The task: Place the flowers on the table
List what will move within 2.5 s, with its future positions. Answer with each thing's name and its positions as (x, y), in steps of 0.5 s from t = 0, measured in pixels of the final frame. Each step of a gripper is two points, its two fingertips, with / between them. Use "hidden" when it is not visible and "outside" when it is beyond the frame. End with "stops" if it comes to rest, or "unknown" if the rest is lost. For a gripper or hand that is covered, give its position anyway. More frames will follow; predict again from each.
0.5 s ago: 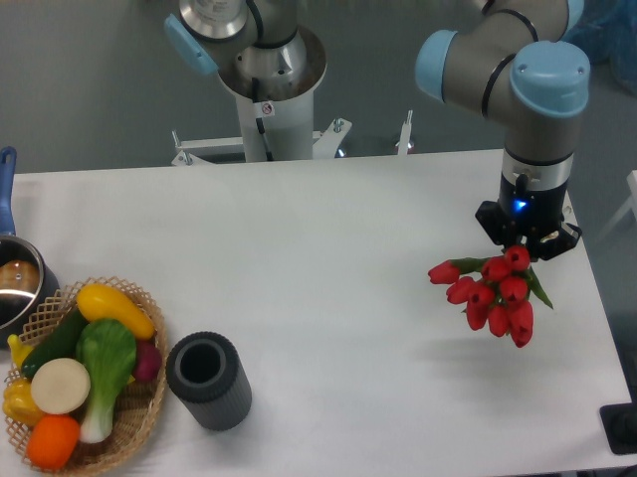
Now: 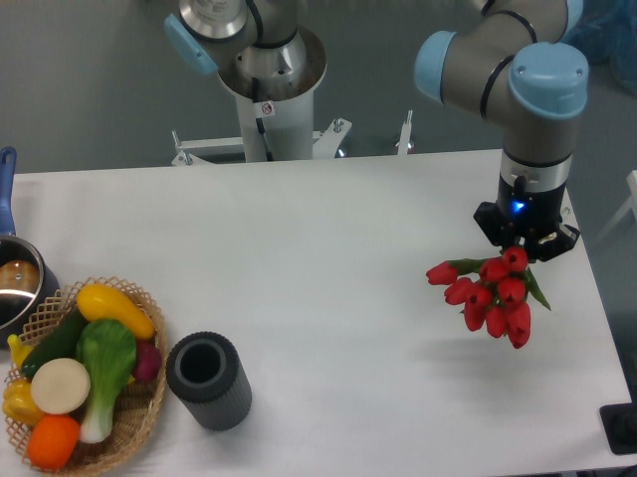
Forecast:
bunch of red tulips: (496, 288) (475, 303) (429, 323) (409, 357) (406, 366) (406, 366)
gripper: (522, 266)/(520, 266) (502, 278)/(501, 278) (457, 301)/(454, 300) (444, 310)/(424, 301) (469, 310)/(413, 288) (498, 297)/(439, 278)

